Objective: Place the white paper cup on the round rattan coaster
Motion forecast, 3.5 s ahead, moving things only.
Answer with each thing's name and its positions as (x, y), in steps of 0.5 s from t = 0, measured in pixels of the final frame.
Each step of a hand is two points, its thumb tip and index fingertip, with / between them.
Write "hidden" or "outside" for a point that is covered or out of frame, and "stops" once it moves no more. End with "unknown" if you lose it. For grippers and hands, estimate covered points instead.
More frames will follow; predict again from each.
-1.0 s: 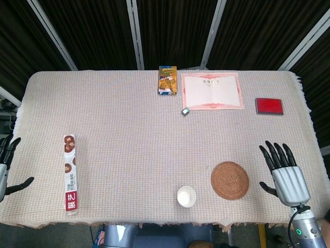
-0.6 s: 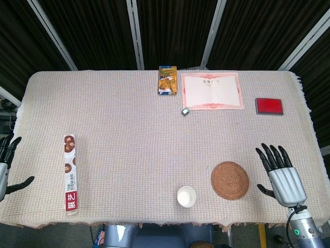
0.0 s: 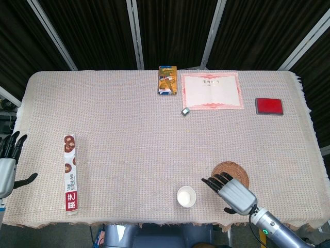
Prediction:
white paper cup: (187, 197) (187, 197) (188, 202) (192, 196) (218, 179) (230, 179) stops
right robot hand: (224, 209)/(202, 179) (204, 209)/(179, 183) (193, 210)/(172, 190) (196, 204)/(178, 185) (221, 188)/(207, 165) (232, 188)/(220, 164) (237, 193)/(222, 160) (246, 188)/(238, 151)

